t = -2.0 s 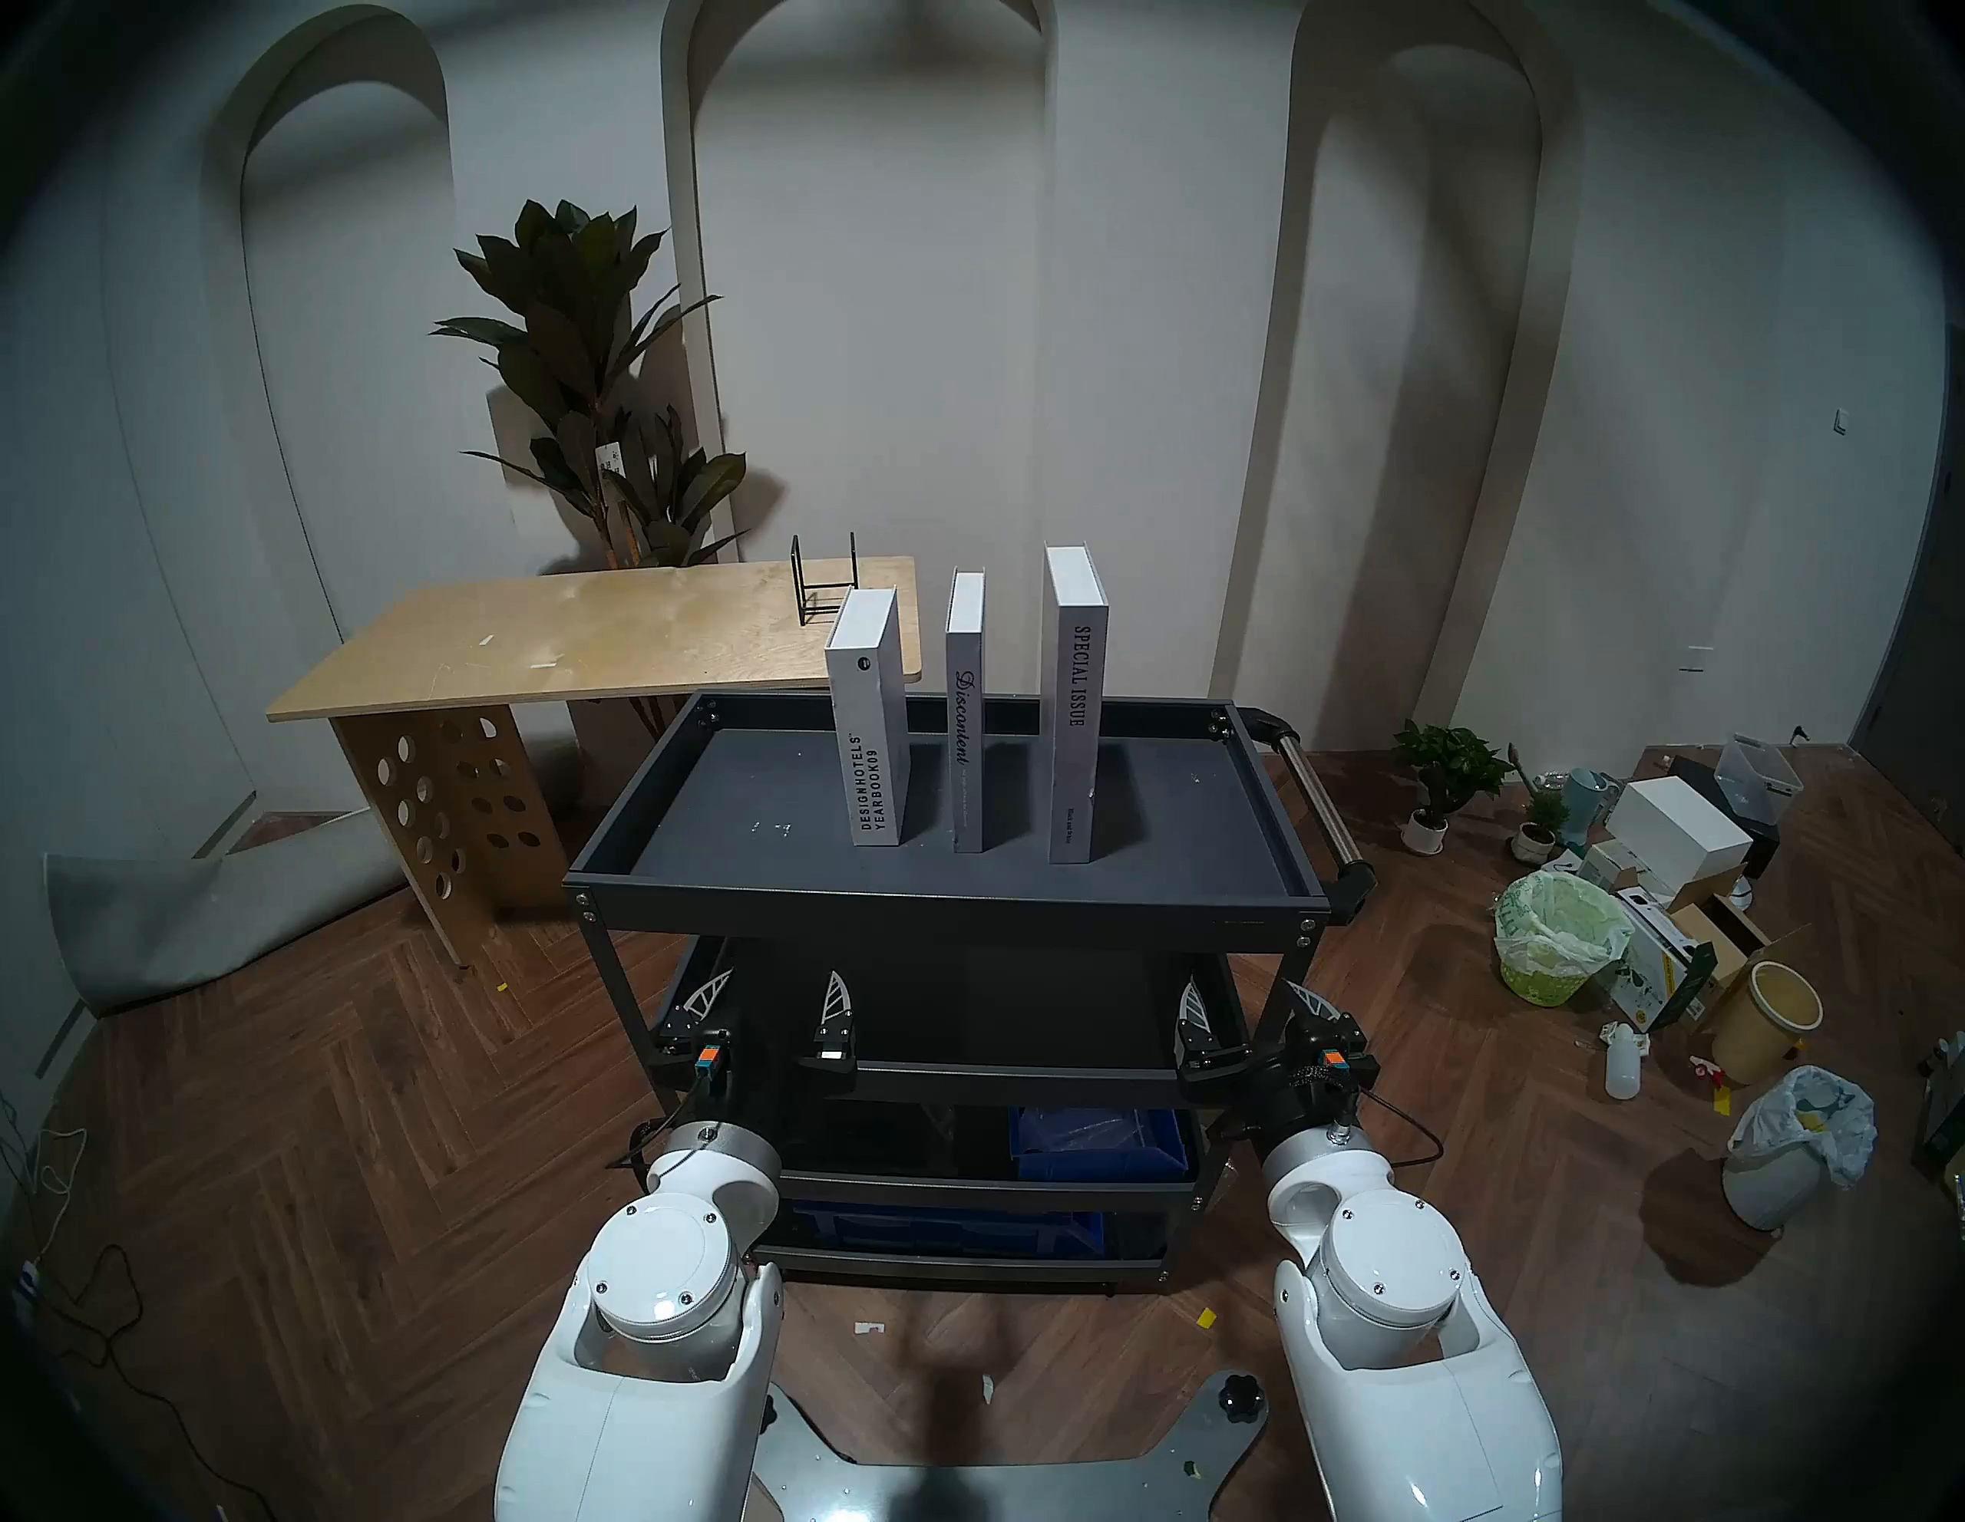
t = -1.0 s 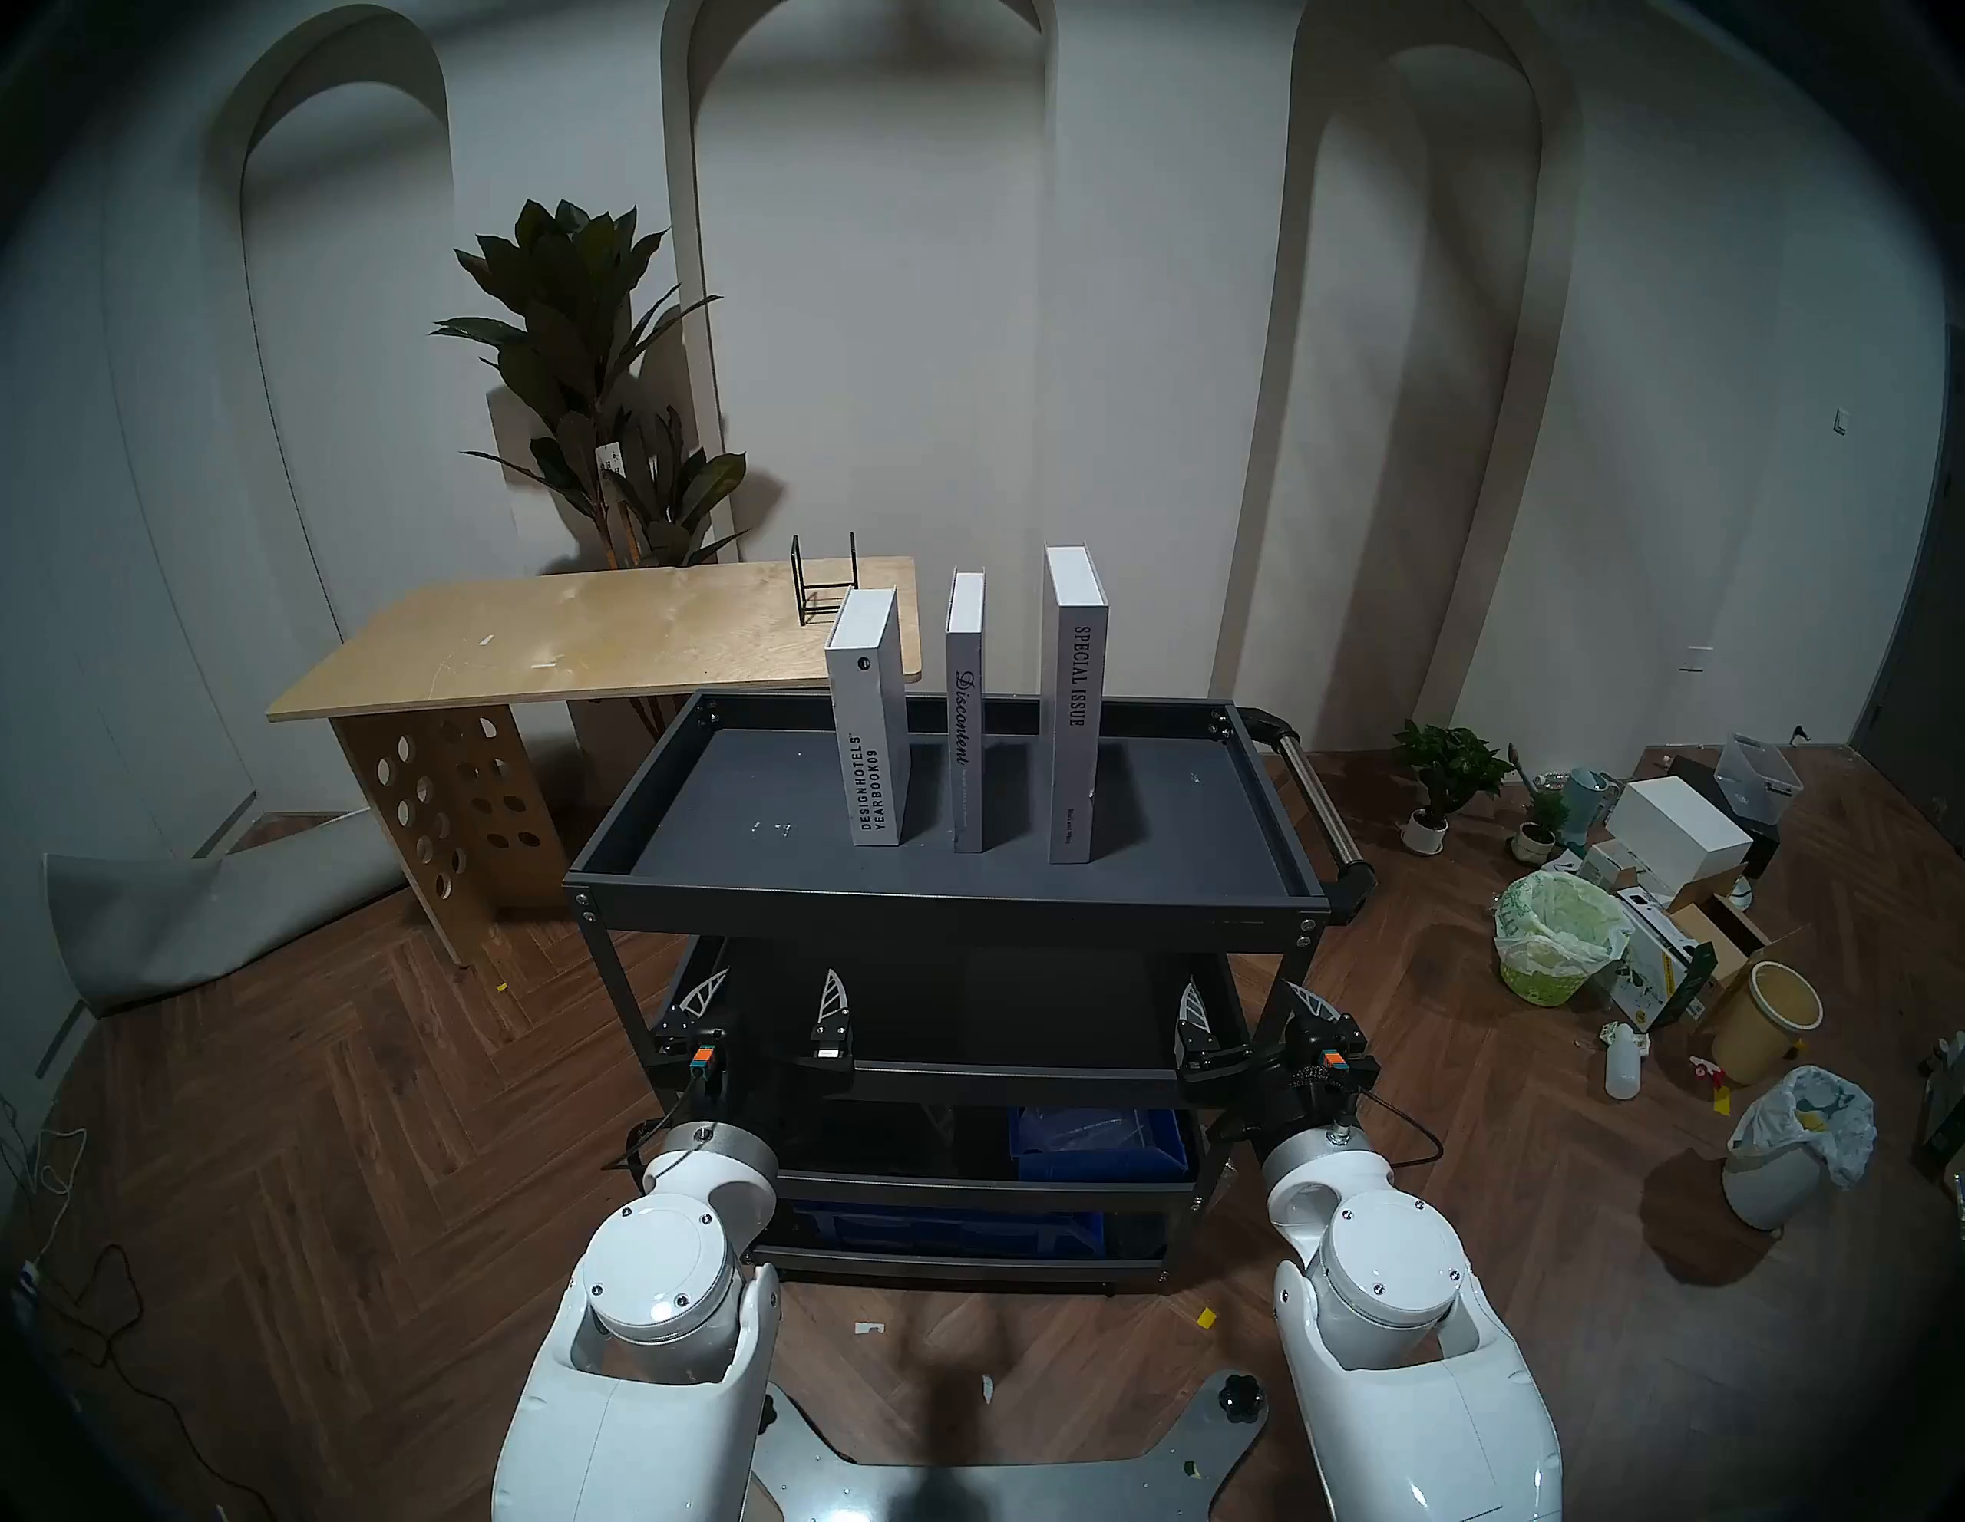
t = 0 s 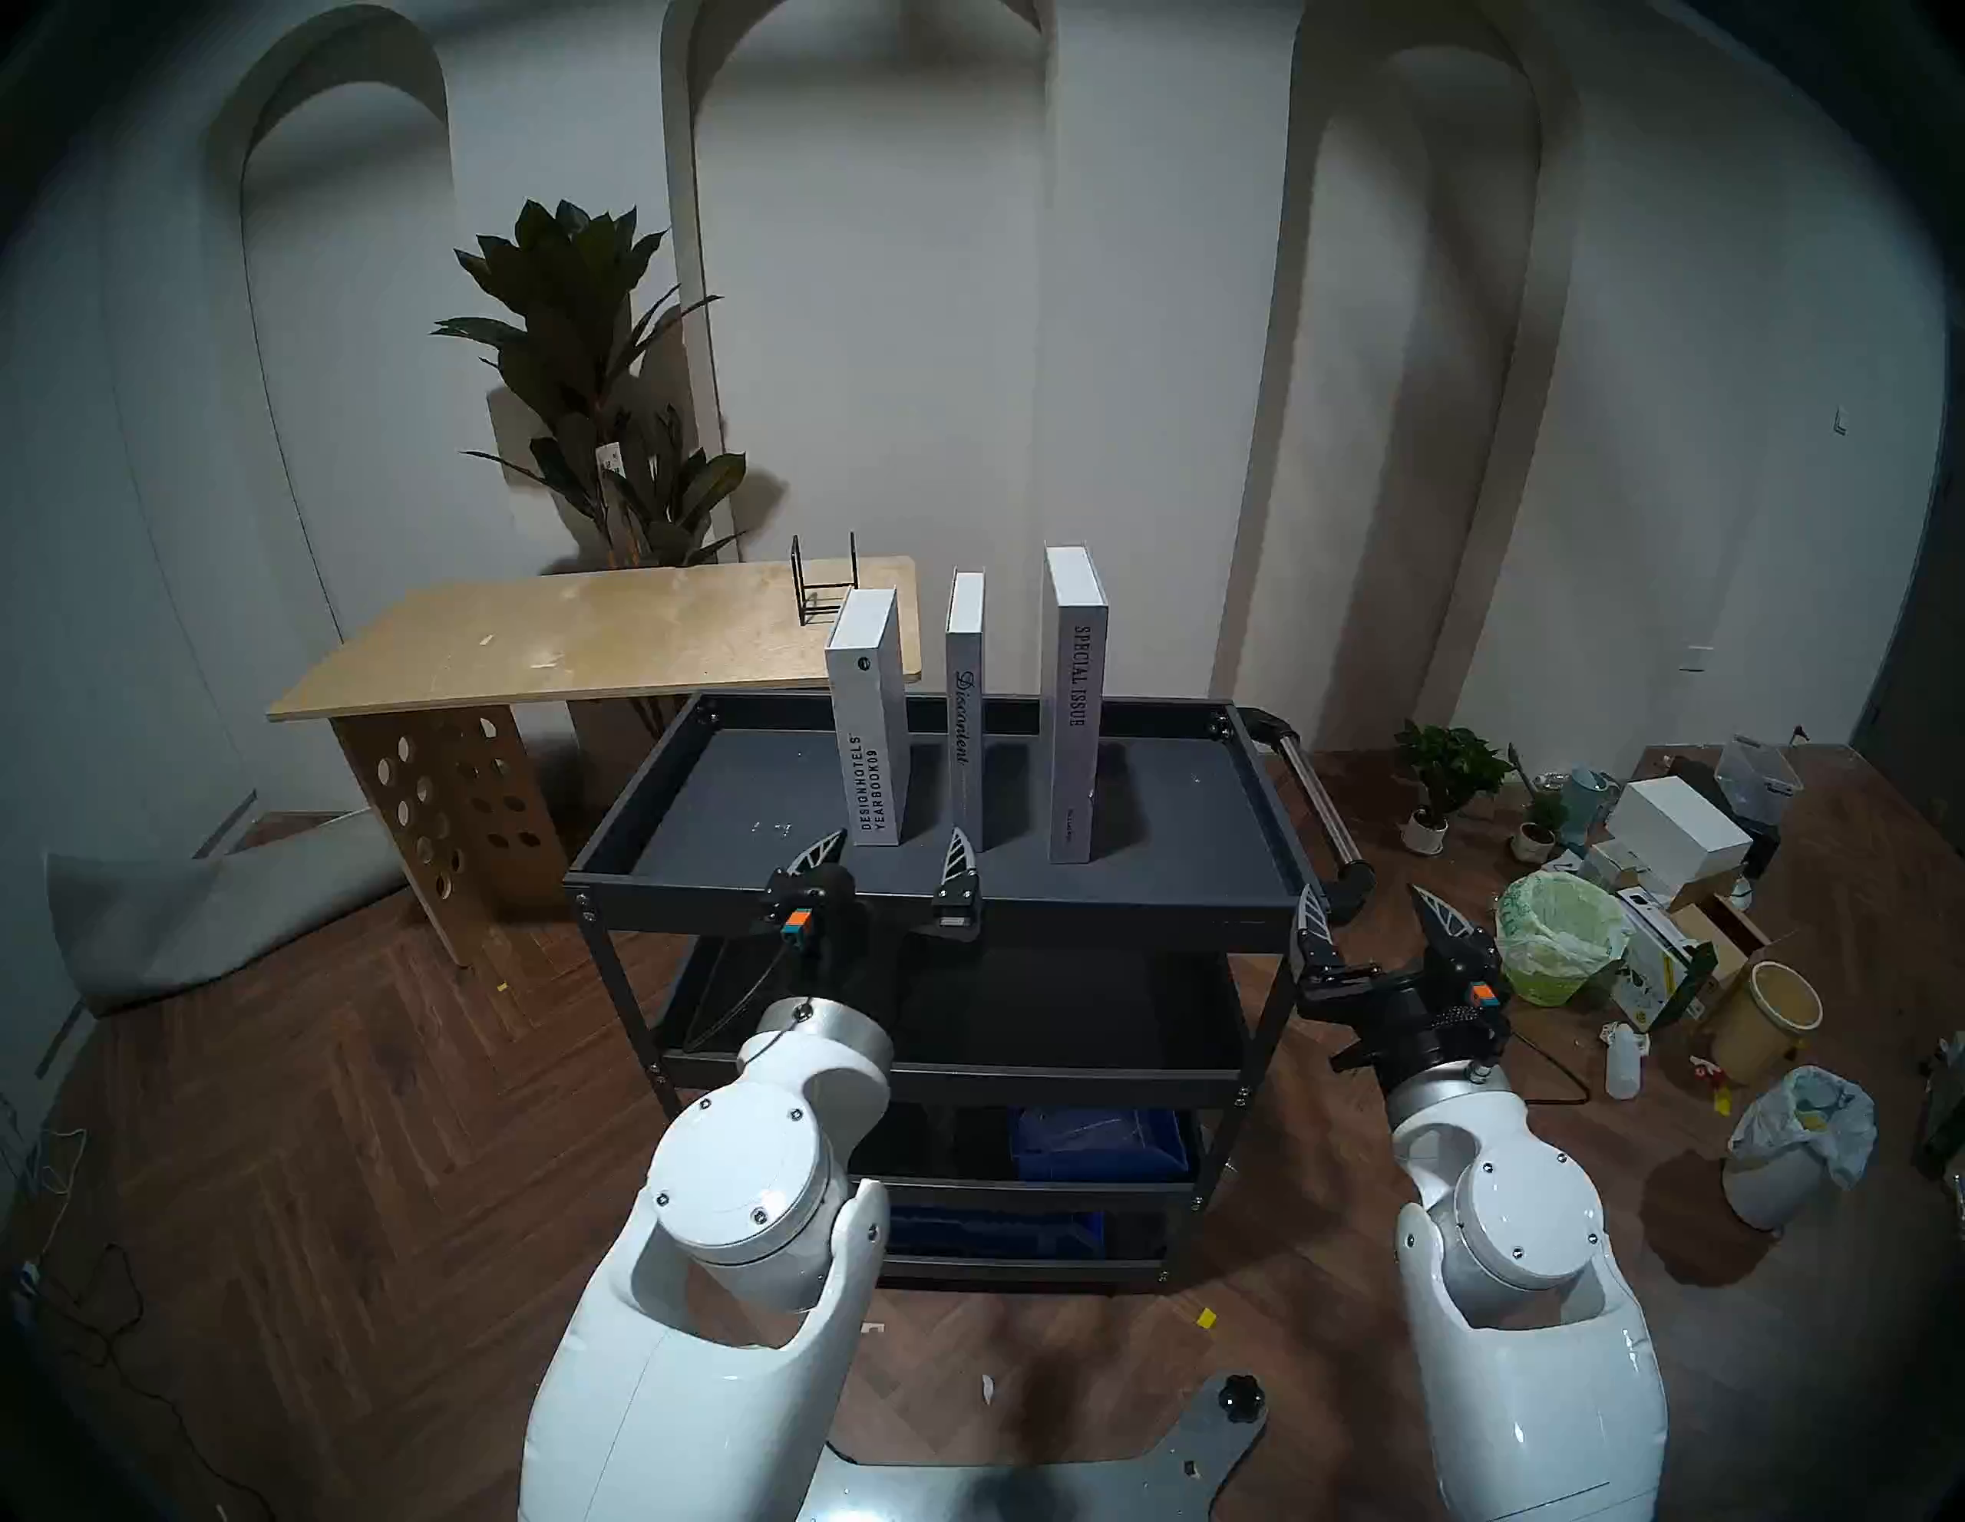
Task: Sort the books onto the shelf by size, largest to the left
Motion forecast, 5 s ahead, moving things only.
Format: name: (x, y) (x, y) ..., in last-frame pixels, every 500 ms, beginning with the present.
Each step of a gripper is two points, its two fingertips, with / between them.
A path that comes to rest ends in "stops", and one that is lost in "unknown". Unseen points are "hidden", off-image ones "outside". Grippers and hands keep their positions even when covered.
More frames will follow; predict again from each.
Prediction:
thin white book with script lettering: (967, 706) (967, 706) (967, 706) (967, 706) (967, 706) (967, 706) (967, 706) (967, 706) (975, 703) (974, 659) (968, 572)
robot's left gripper: (842, 835)/(947, 834) (899, 786)/(1006, 784) (914, 752)/(1019, 751) (936, 722)/(1037, 725) (942, 690)/(1038, 694) (930, 670)/(1022, 673) (922, 663)/(1009, 663) (911, 641)/(997, 635) (946, 629)/(981, 627) (952, 588)/(977, 587) (944, 498)/(971, 496)
robot's right gripper: (1392, 882)/(1296, 884) (1451, 859)/(1355, 857) (1495, 853)/(1400, 847) (1507, 857)/(1413, 849) (1512, 864)/(1419, 853) (1512, 874)/(1420, 861) (1497, 876)/(1404, 863) (1482, 869)/(1388, 859) (1484, 863)/(1389, 854) (1478, 861)/(1384, 851) (1462, 857)/(1369, 849)

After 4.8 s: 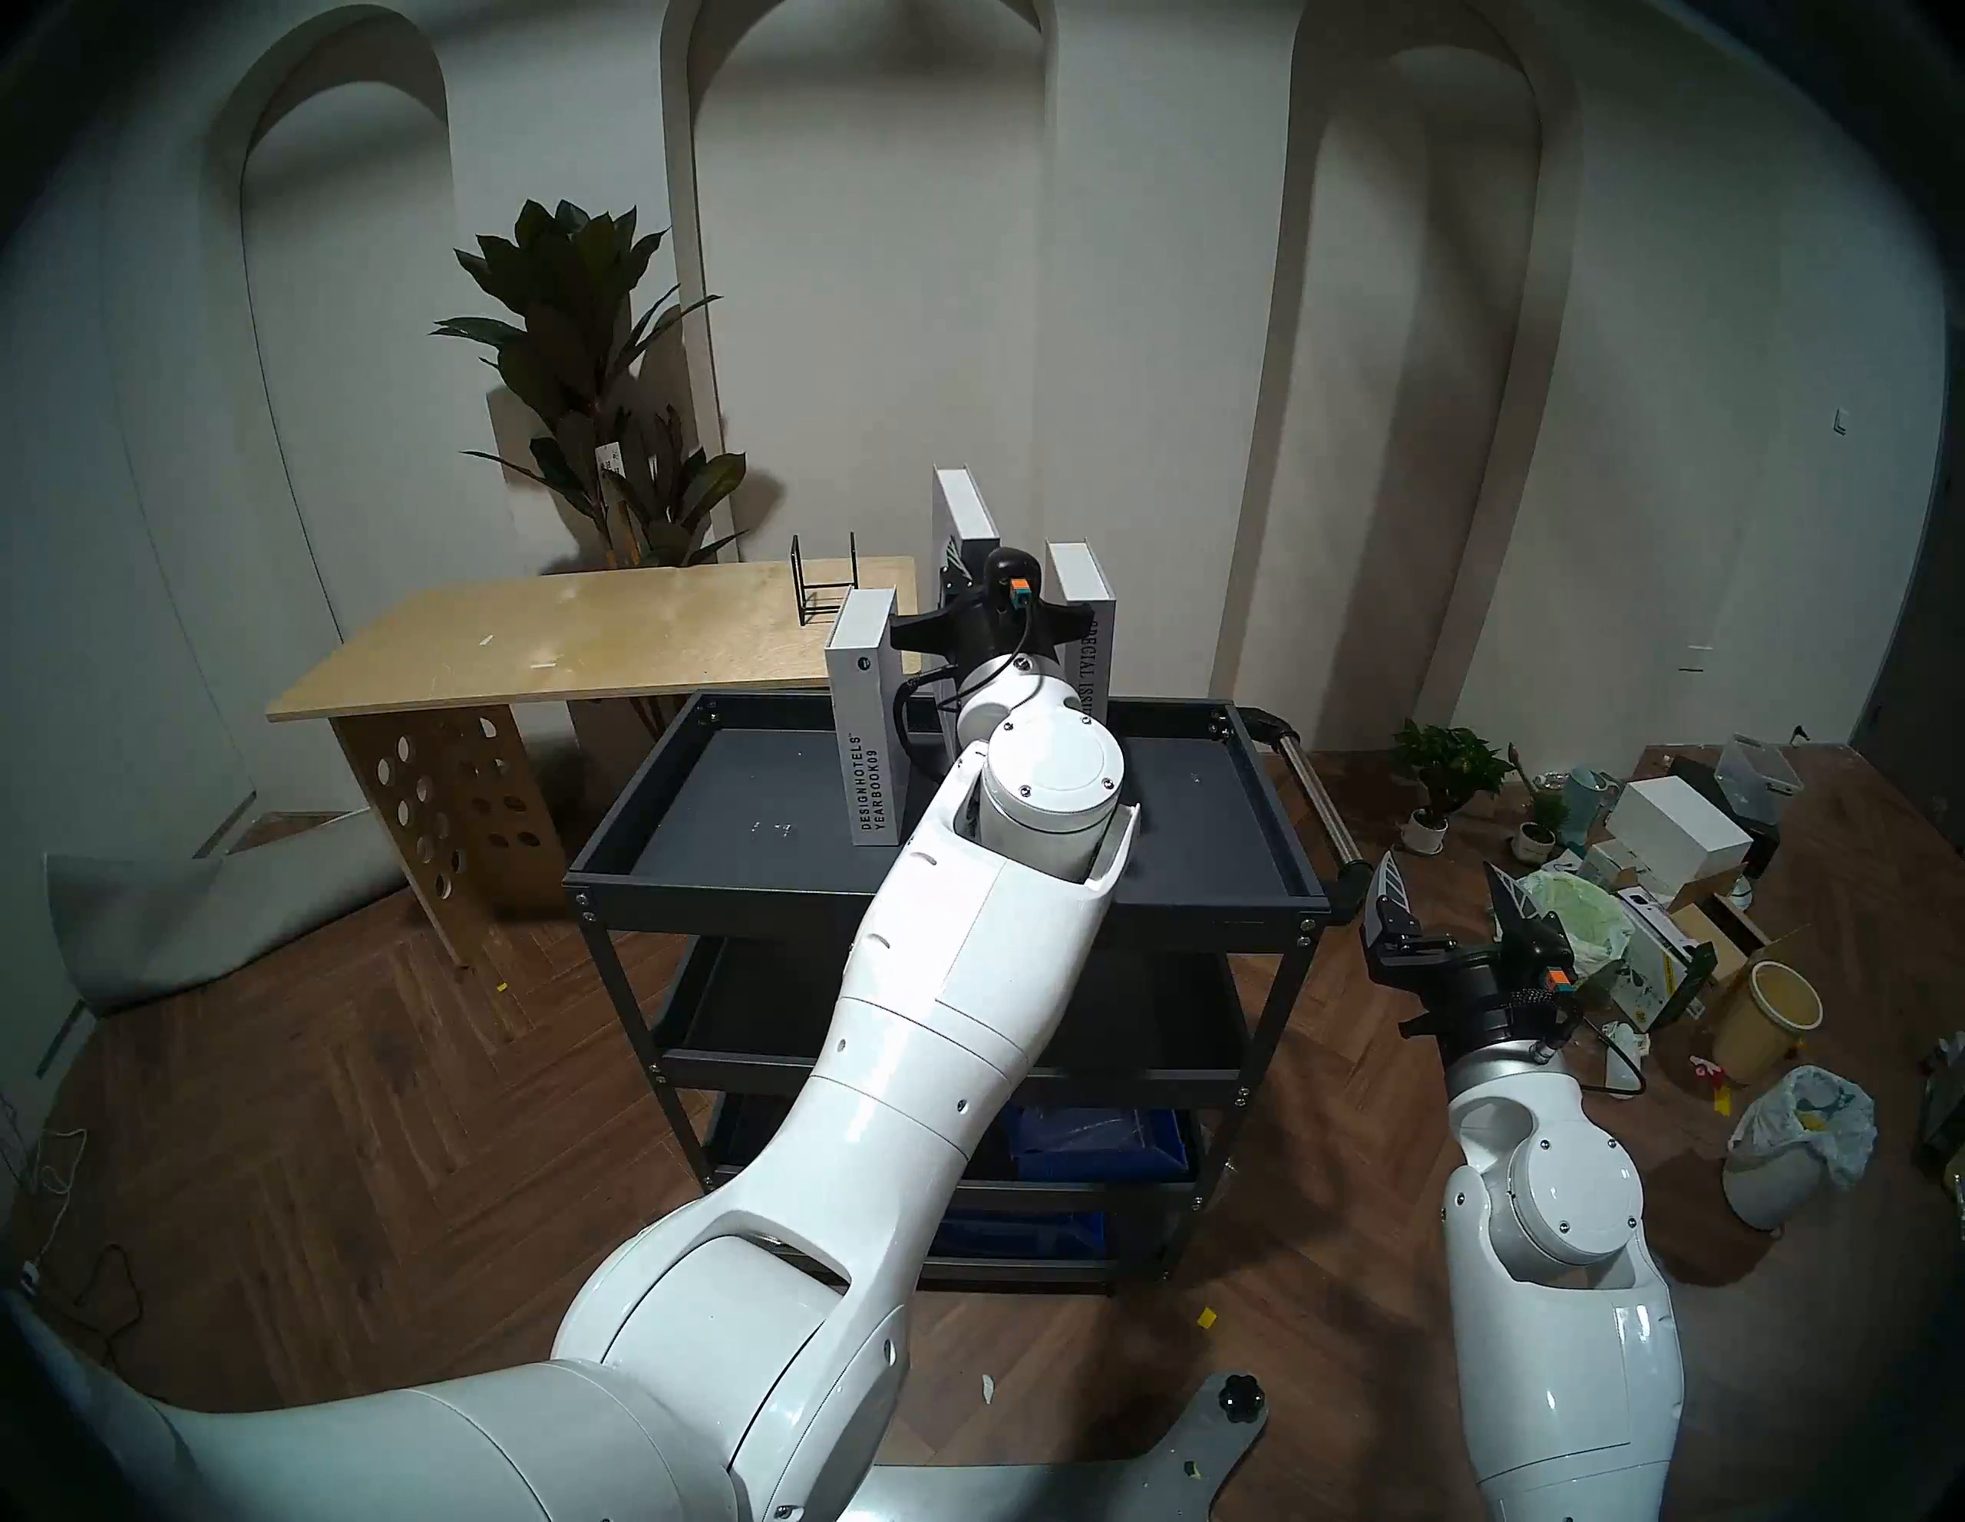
thin white book with script lettering: (970, 617) (964, 506) (928, 433) (852, 432) (768, 457) (743, 552) (718, 647) (737, 654) (758, 664) (781, 683) (788, 691)
robot's left gripper: (949, 541)/(975, 540) (929, 429)/(958, 426) (903, 331)/(936, 328) (828, 338)/(862, 338) (720, 343)/(755, 346) (671, 506)/(698, 509) (674, 559)/(698, 560) (690, 568)/(713, 568) (708, 580)/(731, 579) (738, 604)/(760, 602) (749, 624)/(771, 622)
robot's right gripper: (1470, 858)/(1376, 850) (1451, 856)/(1357, 849) (1423, 854)/(1330, 850) (1390, 849)/(1298, 847) (1353, 846)/(1259, 846) (1319, 847)/(1222, 849) (1319, 853)/(1217, 853) (1320, 850)/(1218, 849) (1332, 844)/(1230, 842) stops

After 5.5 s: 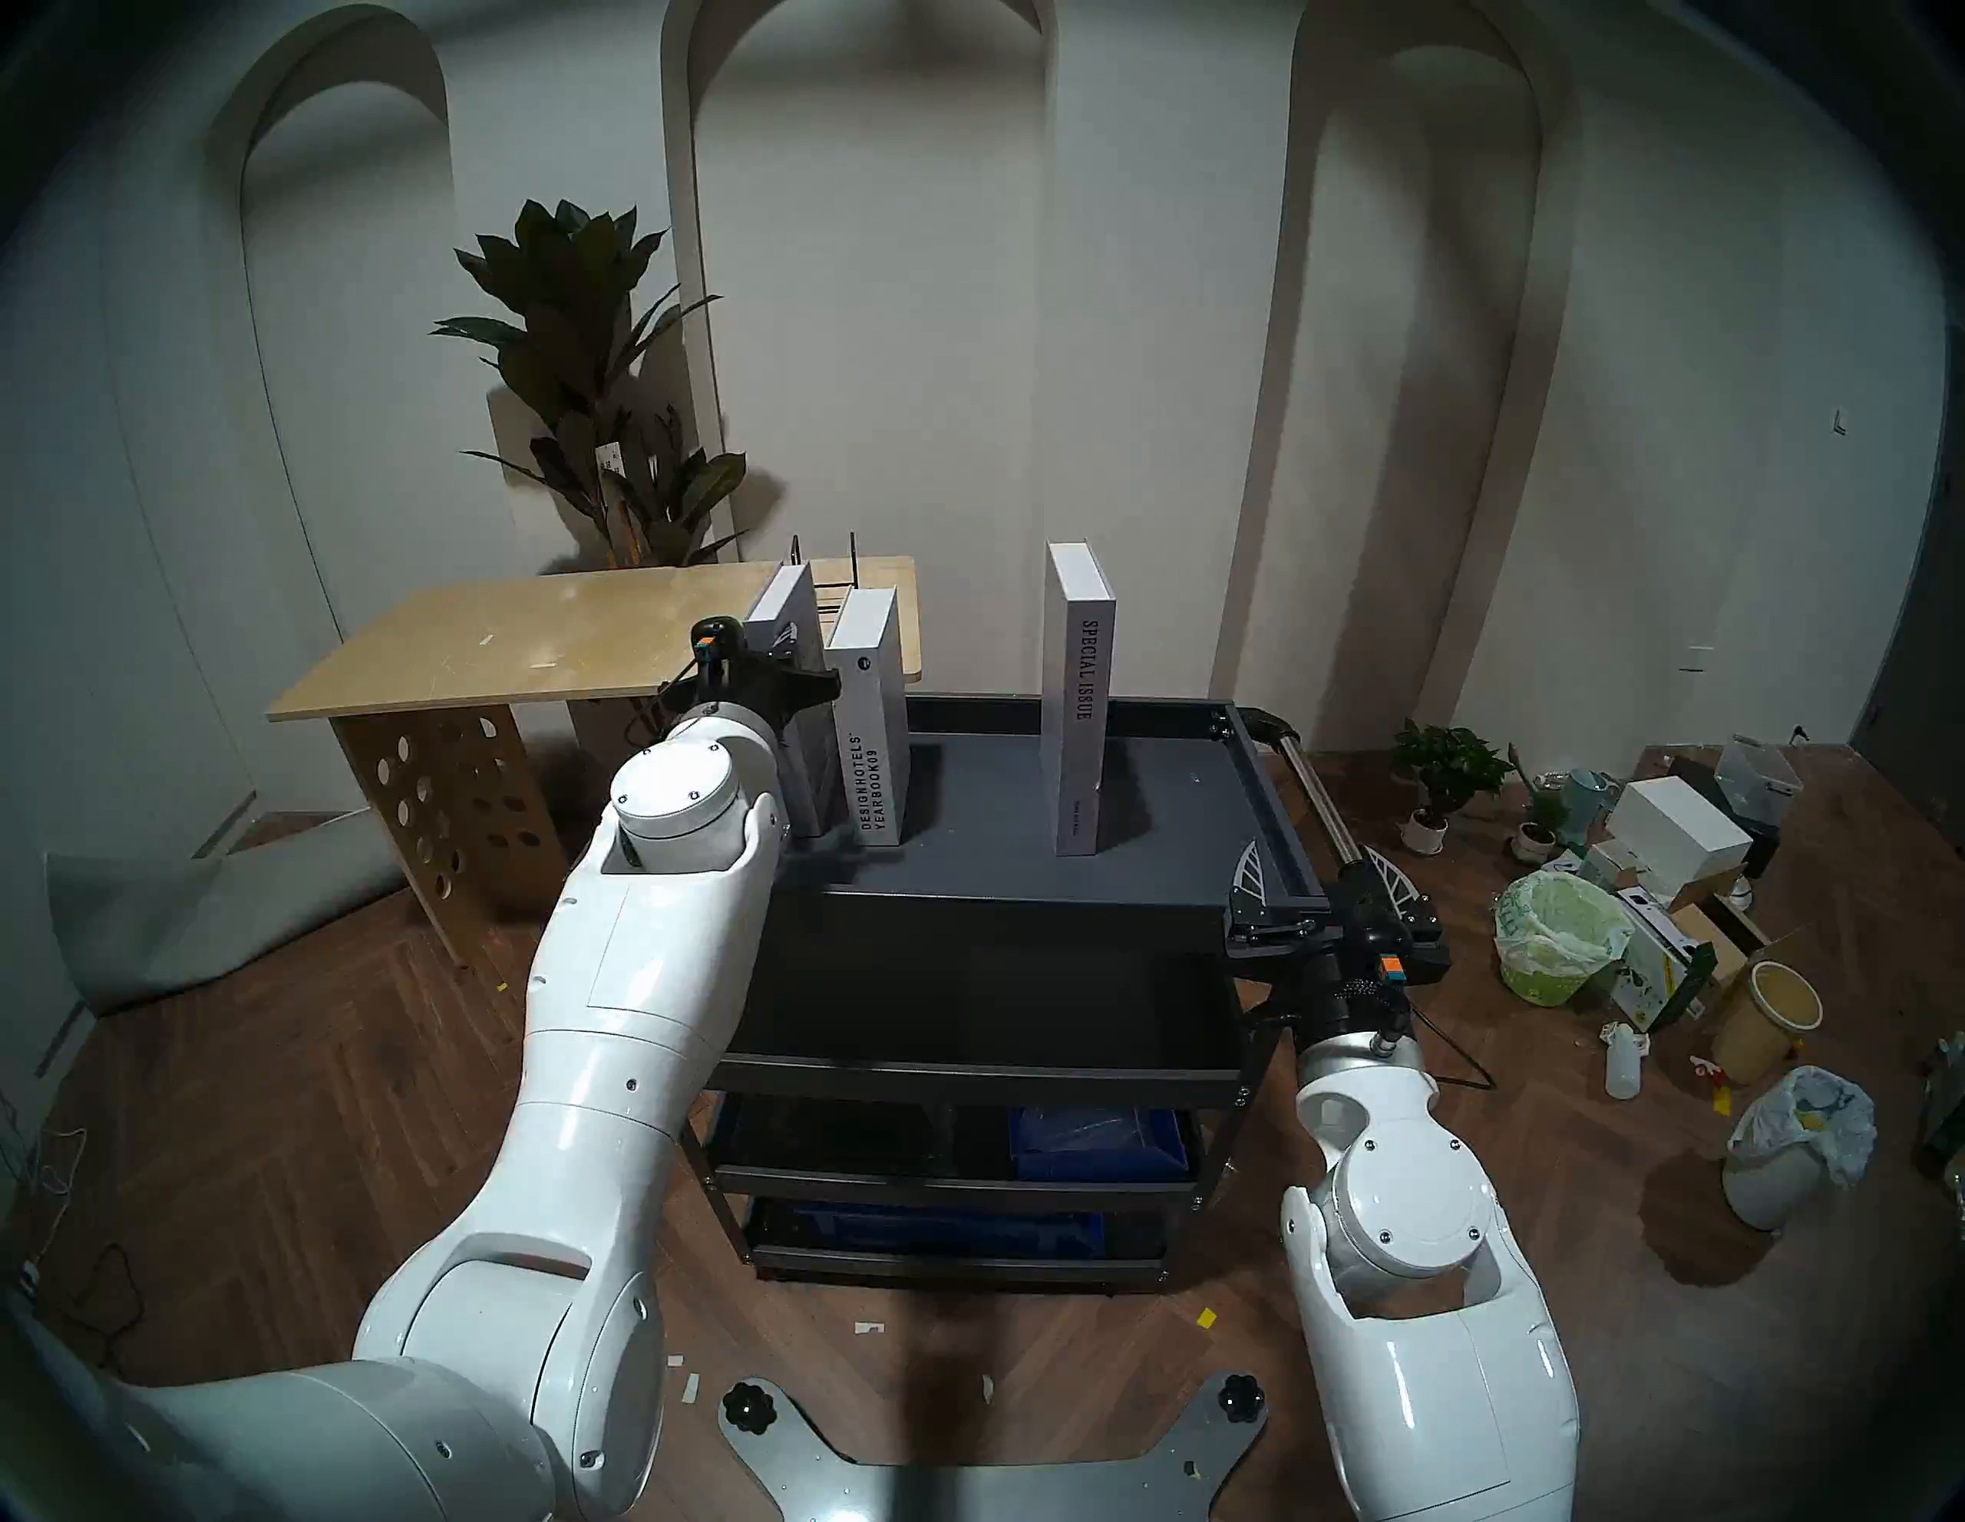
robot's left gripper: (751, 628)/(774, 627) (748, 630)/(781, 628) (724, 632)/(809, 628) (714, 619)/(802, 616) (691, 553)/(787, 549) (618, 509)/(725, 510) (497, 590)/(608, 591) (416, 689)/(521, 685) (386, 753)/(486, 745) (370, 771)/(468, 761) (366, 778)/(464, 767)
robot's right gripper: (1346, 844)/(1244, 841) (1350, 850)/(1247, 847) (1358, 859)/(1255, 855) (1359, 860)/(1257, 857) (1347, 857)/(1244, 856) (1284, 831)/(1183, 834) (1214, 758)/(1114, 765) (1158, 723)/(1061, 732) (1139, 685)/(1044, 693) (1120, 670)/(1030, 674) (1113, 653)/(1027, 654)

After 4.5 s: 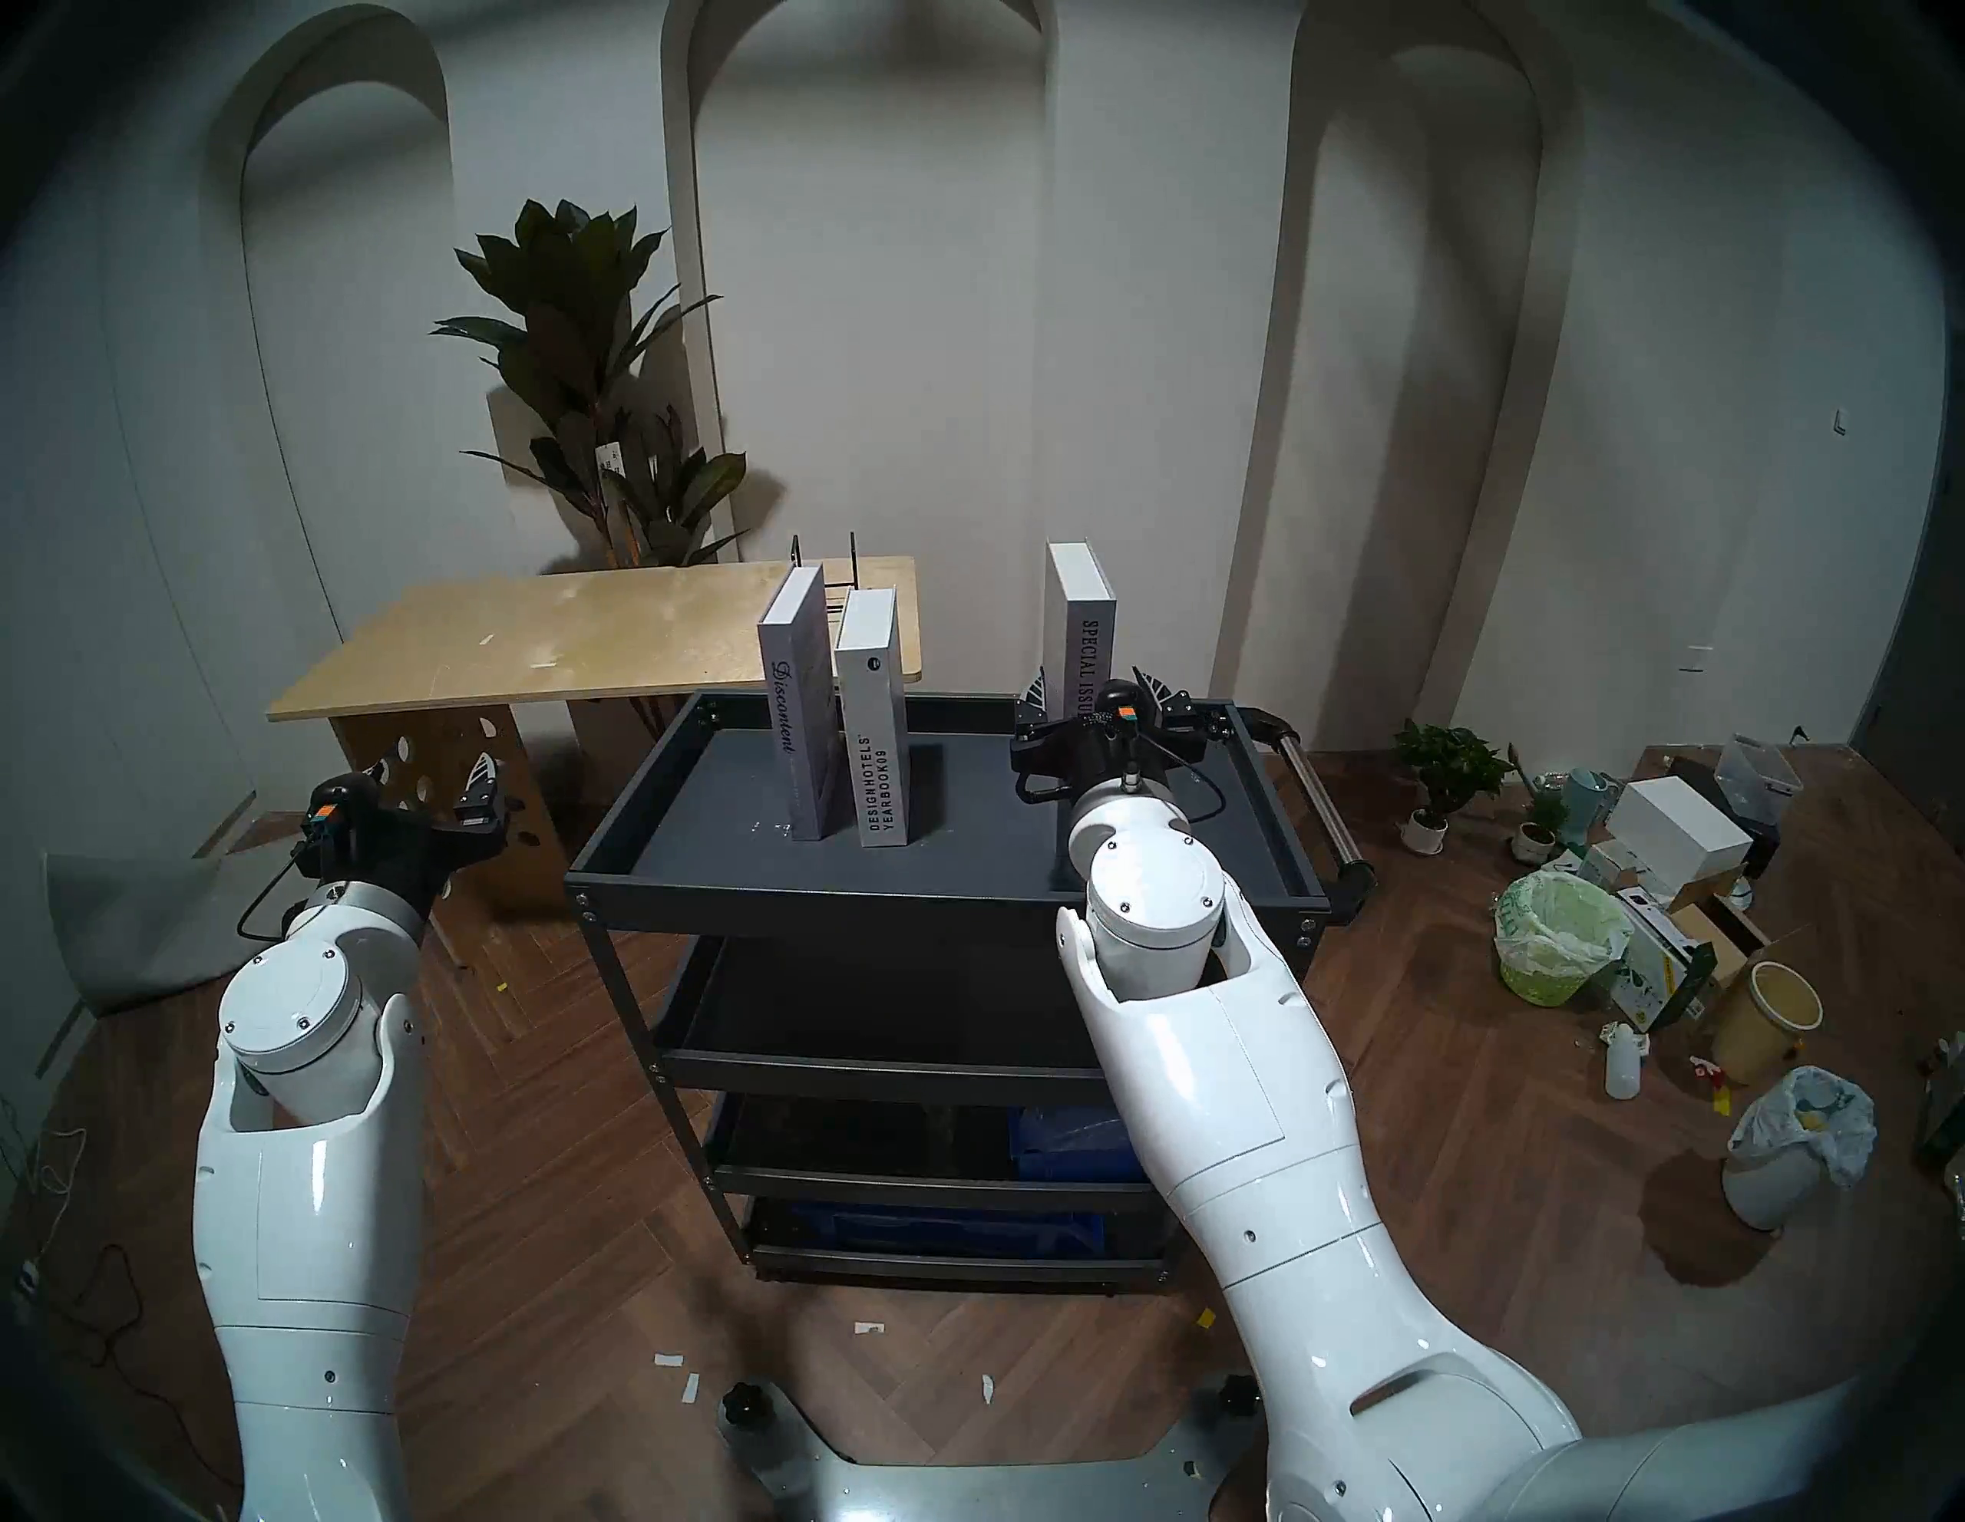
tall thick white book: (1075, 693) (1076, 692) (1075, 666) (1061, 547) (1046, 428) (973, 365) (812, 388) (729, 407) (697, 452) (710, 526) (725, 589)
robot's left gripper: (370, 771)/(468, 761) (366, 778)/(464, 767) (365, 780)/(464, 770) (395, 776)/(494, 770) (412, 772)/(511, 767) (372, 781)/(474, 770) (270, 813)/(372, 794) (221, 857)/(317, 831) (208, 905)/(297, 875) (213, 947)/(297, 915) (225, 954)/(308, 922)
robot's right gripper: (1120, 670)/(1030, 674) (1113, 653)/(1027, 654) (1083, 638)/(1043, 638) (1086, 530)/(1046, 526) (1095, 346)/(1049, 331) (994, 270)/(946, 253) (818, 318)/(767, 307) (708, 323)/(656, 318) (698, 394)/(648, 388) (706, 474)/(660, 470) (720, 534)/(676, 530)

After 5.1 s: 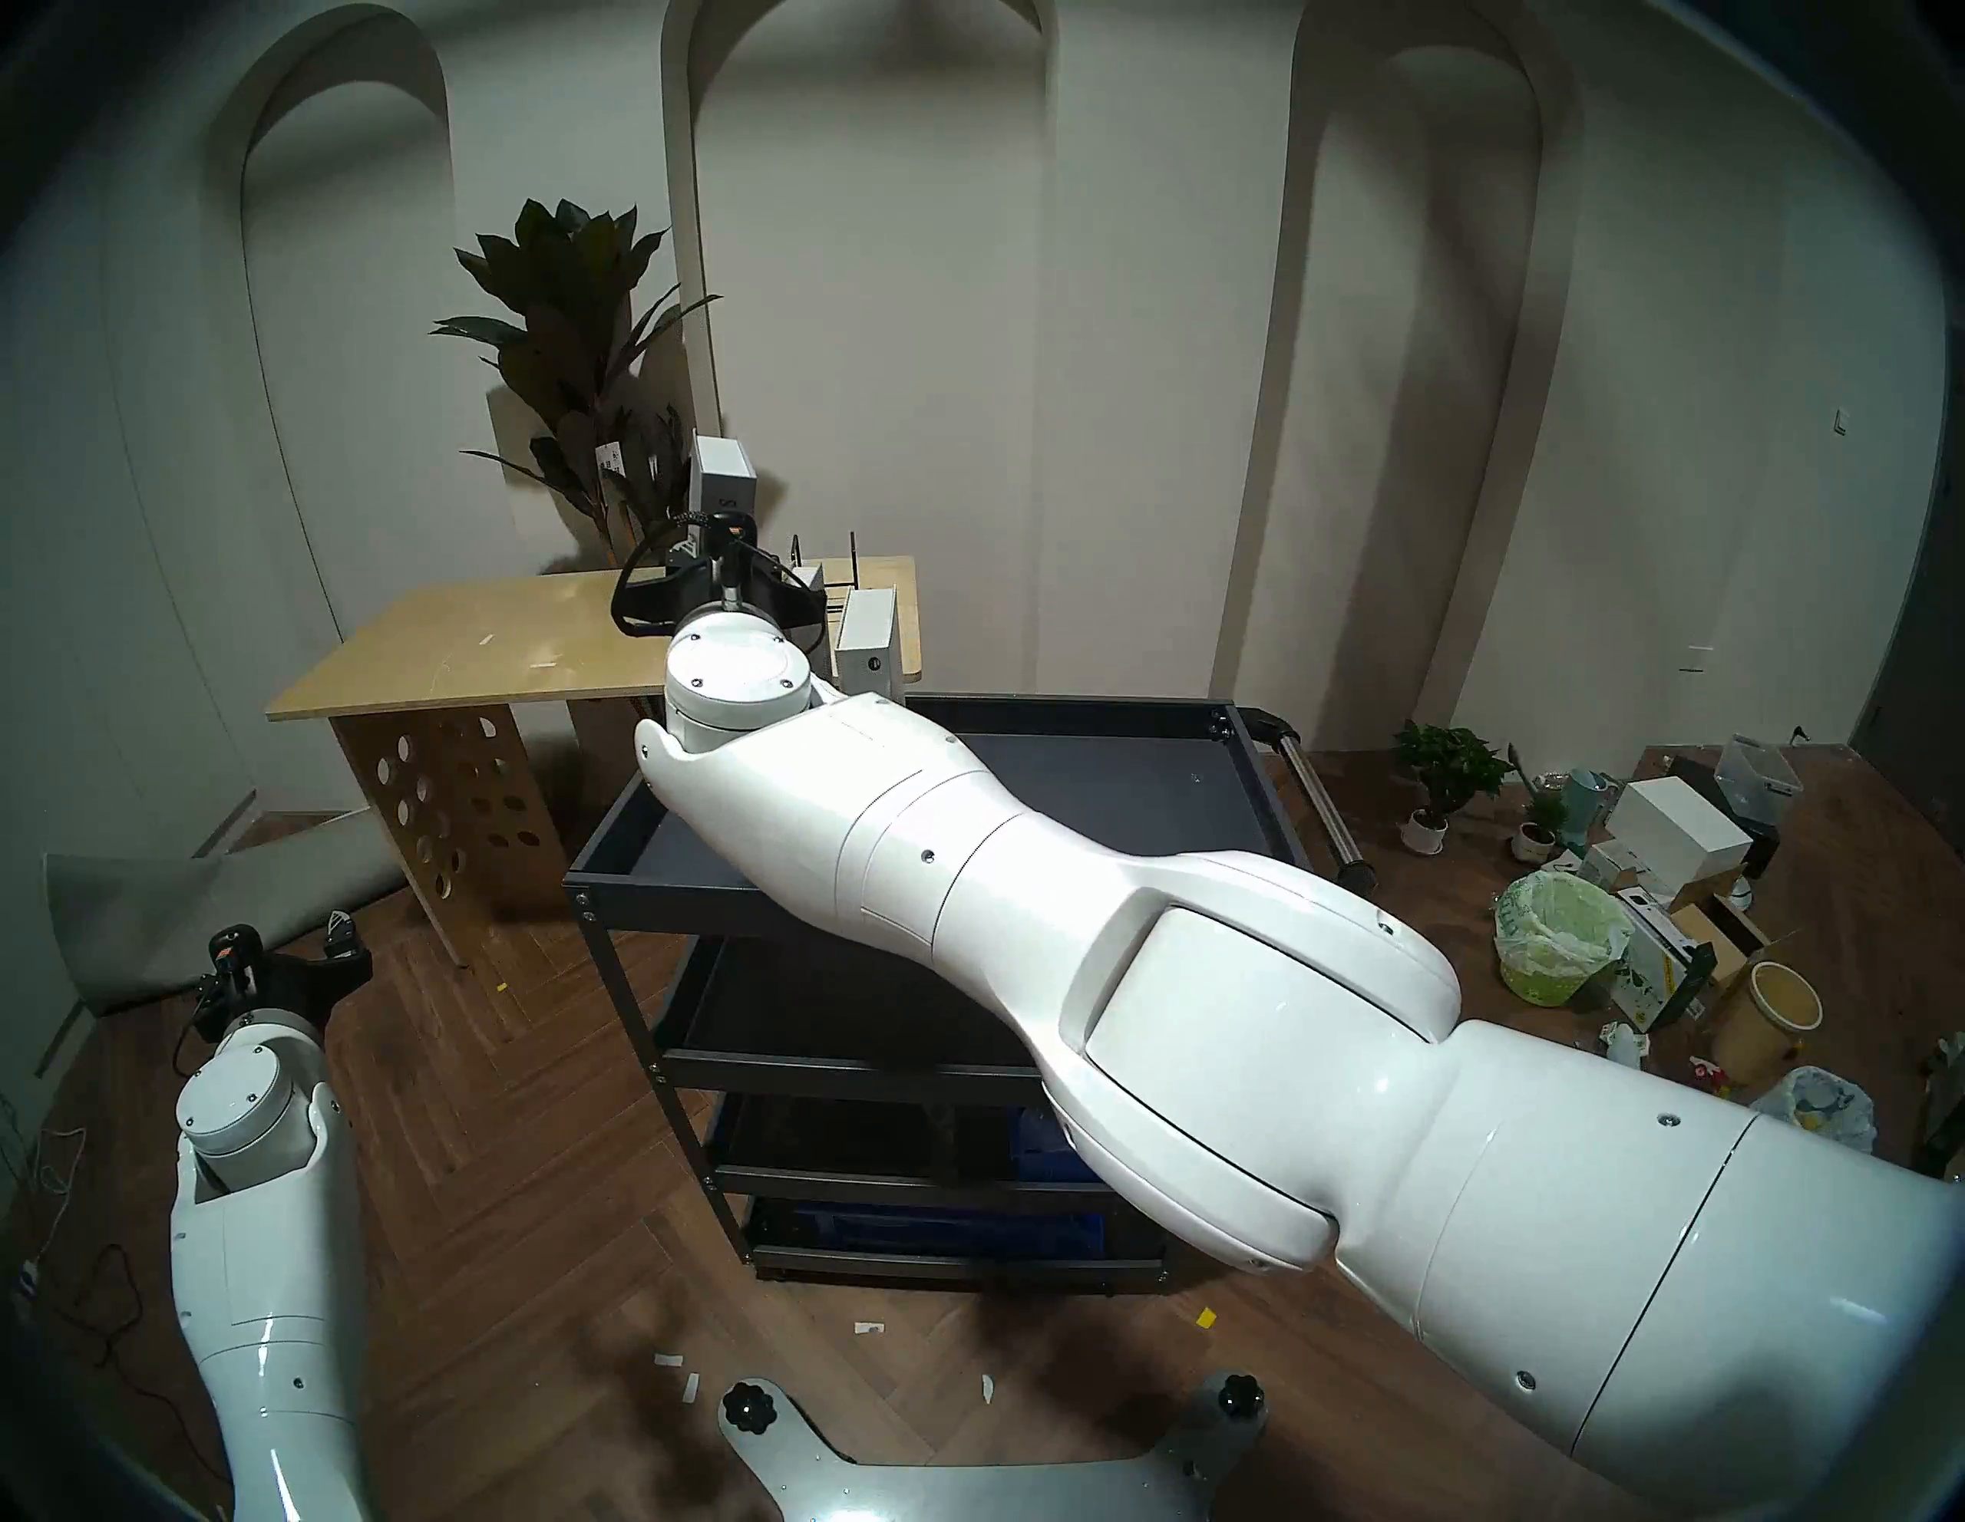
tall thick white book: (728, 601) (725, 635) (721, 669) (718, 703) stops
robot's left gripper: (232, 953)/(315, 922) (245, 960)/(328, 930) (245, 973)/(326, 943) (252, 989)/(333, 958) (269, 995)/(349, 964) (284, 989)/(365, 958) (293, 982)/(374, 952) (296, 976)/(377, 947) (297, 968)/(378, 938) (302, 938)/(384, 911) (334, 847)/(422, 826)
robot's right gripper: (721, 548)/(678, 545) (708, 592)/(666, 591) (697, 627)/(655, 630) (706, 657)/(666, 663) (712, 667)/(673, 675) (715, 670)/(673, 679) (737, 664)/(651, 685) (734, 650)/(647, 672) (727, 614)/(637, 635) (720, 536)/(626, 554) (743, 365)/(636, 365)

